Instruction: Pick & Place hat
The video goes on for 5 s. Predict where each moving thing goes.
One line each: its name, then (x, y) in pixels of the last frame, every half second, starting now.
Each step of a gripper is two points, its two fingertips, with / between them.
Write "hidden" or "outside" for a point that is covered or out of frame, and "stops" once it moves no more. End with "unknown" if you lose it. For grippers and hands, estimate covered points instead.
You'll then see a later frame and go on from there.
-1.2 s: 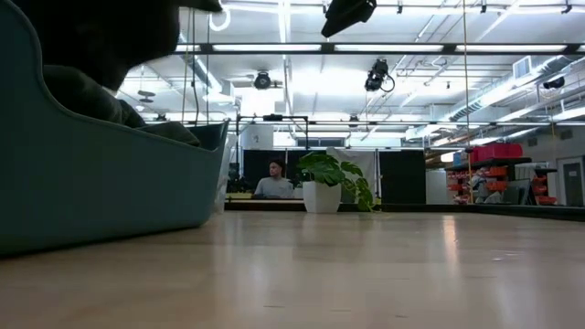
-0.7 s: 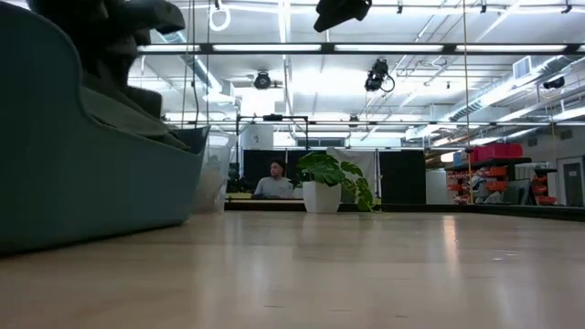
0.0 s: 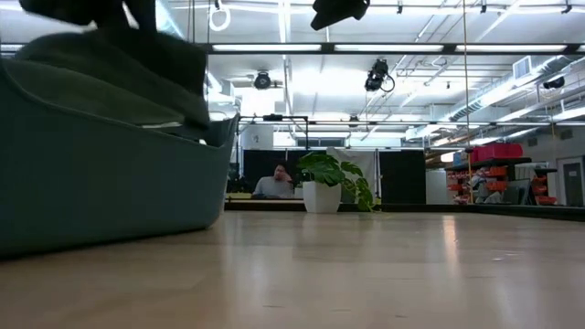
dark green hat: (110, 87) (132, 95) (154, 102) (174, 102) stops
blue-grey plastic bin: (104, 168) (105, 163) (106, 157) (114, 154) stops
robot's left gripper: (140, 73)/(158, 58) (76, 20)/(82, 14) (38, 120)/(38, 120) (51, 73)/(51, 72) outside outside outside outside (173, 26)/(173, 26) (167, 62)/(167, 61) (168, 65)/(168, 65)
robot's right gripper: (317, 12)/(315, 28) (316, 11)/(315, 29) outside/(311, 19) outside/(314, 9) outside outside outside outside outside outside outside

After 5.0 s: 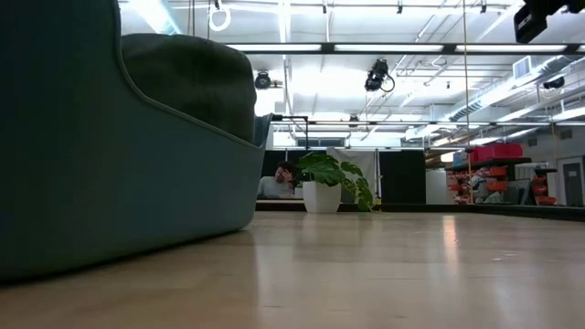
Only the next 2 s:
robot's left gripper: (168, 65)/(168, 65) (168, 64)/(168, 64) (167, 89)/(166, 89) (166, 96)/(166, 96) (166, 96)/(166, 96)
robot's right gripper: outside outside outside/(500, 7) (518, 8)/(493, 29) (502, 32)/(482, 51)

